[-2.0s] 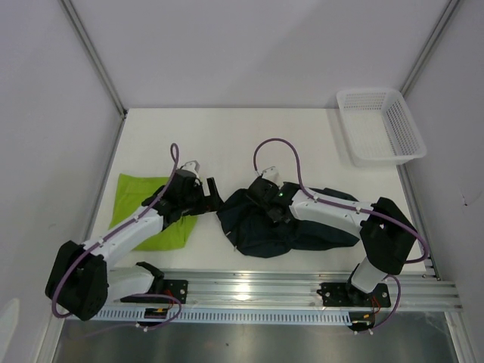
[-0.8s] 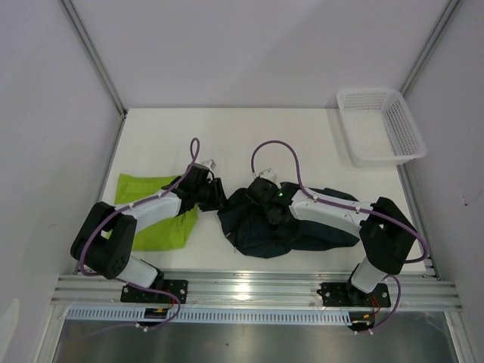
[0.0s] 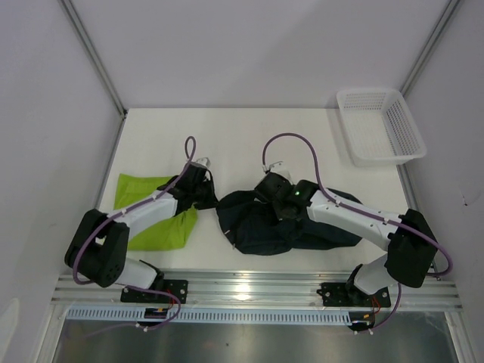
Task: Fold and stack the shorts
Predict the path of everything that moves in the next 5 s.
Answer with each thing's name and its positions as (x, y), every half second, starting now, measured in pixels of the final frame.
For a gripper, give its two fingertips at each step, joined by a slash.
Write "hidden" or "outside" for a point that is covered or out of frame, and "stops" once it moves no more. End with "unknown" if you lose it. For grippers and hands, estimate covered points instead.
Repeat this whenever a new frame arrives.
dark navy shorts: (284, 221) (278, 217) (277, 217) (272, 219) (255, 192) (266, 194) (299, 220) (313, 232) stops
robot's left gripper: (218, 203)/(218, 203) (210, 188)/(210, 188) (210, 191)/(210, 191) (204, 182)/(204, 182) (199, 158)/(199, 158) (144, 113)/(144, 113) (129, 101)/(129, 101) (211, 152)/(231, 154) (266, 203)/(283, 218) (272, 204)/(293, 215) (281, 213)/(288, 216)
robot's right gripper: (287, 209)/(287, 209) (288, 220)/(293, 218) (273, 231)/(286, 226) (271, 243)/(282, 238) (285, 215)/(285, 215) (289, 167)/(289, 167) (314, 152)/(314, 152) (305, 164)/(305, 164) (301, 163)/(301, 163) stops

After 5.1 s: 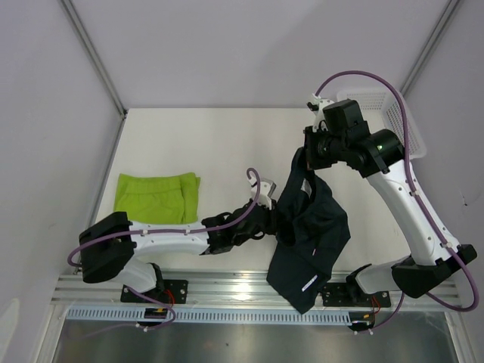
dark navy shorts: (309, 231) (276, 213) (244, 192) (241, 189) (240, 183) (242, 183) (245, 191) (251, 199) (261, 200) (266, 187) (264, 164)
robot's left gripper: (282, 214)/(285, 215) (220, 162)/(220, 162) (200, 144)/(200, 144) (192, 128)/(192, 128) (183, 121)/(183, 121) (144, 142)/(144, 142) (150, 131)/(150, 131) (144, 165)/(144, 165) (202, 125)/(202, 125) (219, 120)/(219, 120) (189, 114)/(207, 101)
robot's right gripper: (300, 162)/(300, 162) (307, 173)/(307, 173) (306, 170)/(306, 170) (303, 173)/(303, 173) (309, 164)/(309, 164) (335, 169)/(335, 169) (343, 155)/(343, 155) (373, 194)/(373, 194) (323, 156)/(323, 156) (314, 139)/(314, 139) (311, 115)/(327, 124)

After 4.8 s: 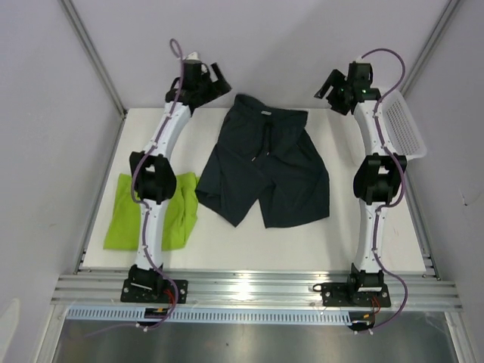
dark navy shorts: (264, 164) (264, 164) (265, 164) (269, 166) (280, 172) (286, 175) stops
robot's left gripper: (210, 98)/(229, 87) (180, 123)/(199, 108) (165, 162)/(183, 146) (175, 184)/(195, 173) (190, 199)/(208, 187) (199, 197)/(217, 184) (179, 194)/(195, 179) (183, 189)/(201, 176) stops
robot's right gripper: (315, 97)/(330, 108) (256, 158)/(270, 159) (222, 196)/(233, 192) (245, 208)/(245, 208) (271, 221)/(271, 221) (283, 226)/(293, 224) (262, 222)/(268, 220) (258, 225)/(267, 223) (261, 224)/(266, 223) (255, 226)/(264, 224) (261, 224)/(272, 223)

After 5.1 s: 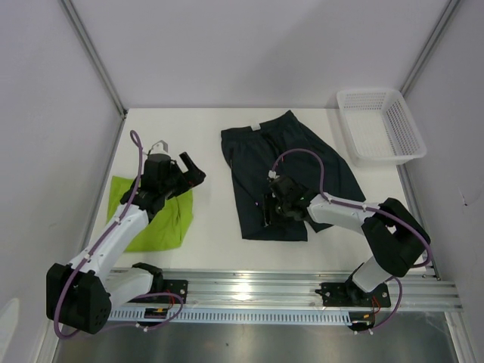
dark navy shorts: (287, 176) (287, 177) (286, 184) (284, 190) (282, 194) (283, 194) (283, 195) (279, 197) stops
robot's left gripper: (182, 185)/(203, 174) (182, 185)/(204, 174) (182, 183)/(203, 172) (189, 180)/(211, 170) (200, 177)/(219, 168) (205, 171)/(219, 163) (219, 163)/(219, 163) (213, 154)/(220, 149) (203, 161)/(220, 149) (200, 164)/(216, 152) (199, 165)/(216, 153)
robot's right gripper: (262, 225)/(273, 224) (255, 228)/(255, 228) (232, 251)/(232, 251) (227, 276)/(227, 276) (249, 273)/(249, 273) (251, 272)/(251, 272) (246, 283)/(246, 283) (232, 304)/(238, 293) (228, 281)/(237, 272) (219, 275)/(230, 267) (220, 268)/(227, 263)

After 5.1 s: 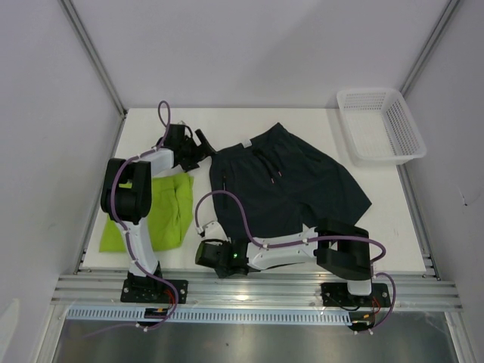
dark navy shorts: (279, 197) (279, 197) (279, 197) (279, 197) (274, 200) (253, 208) (245, 205) (233, 192) (219, 172) (205, 152) (224, 109)
robot's left gripper: (199, 165)/(216, 153) (200, 165)/(216, 153) (206, 161)/(216, 154) (212, 163)/(218, 159) (215, 161)/(215, 161) (185, 160)/(185, 160) (174, 156)/(174, 156) (171, 136)/(171, 136) (117, 87)/(117, 87) (116, 69)/(116, 69) (183, 9)/(183, 9)
robot's right gripper: (221, 267)/(226, 264) (230, 267)/(230, 267) (231, 266)/(231, 266) (231, 266)/(231, 266) (215, 270)/(215, 270) (197, 287)/(197, 287) (211, 275)/(211, 275) (266, 202)/(266, 202) (241, 255)/(241, 255) (281, 166)/(281, 166) (326, 46)/(326, 46)

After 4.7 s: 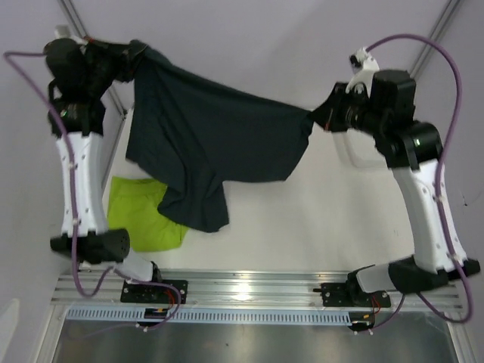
dark navy shorts: (207, 135) (241, 83) (243, 78) (225, 115) (250, 90) (230, 92) (213, 107) (201, 121) (193, 130) (197, 134) (199, 137)
robot's left gripper: (145, 44)/(145, 44) (187, 32)/(187, 32) outside outside (162, 5)/(162, 5) (195, 27)/(195, 27) (199, 49)/(199, 49) (183, 42)/(183, 42) (178, 57)/(178, 57) (178, 67)/(178, 67) (181, 71)/(181, 71)
robot's right gripper: (310, 114)/(310, 114) (331, 47)/(331, 47) (351, 33)/(351, 33) (371, 51)/(371, 51) (357, 33)/(357, 33) (396, 23)/(396, 23) (287, 93)/(289, 94) (238, 175)/(254, 170) (204, 195)/(221, 185) (191, 189)/(209, 181) (184, 183)/(203, 177)

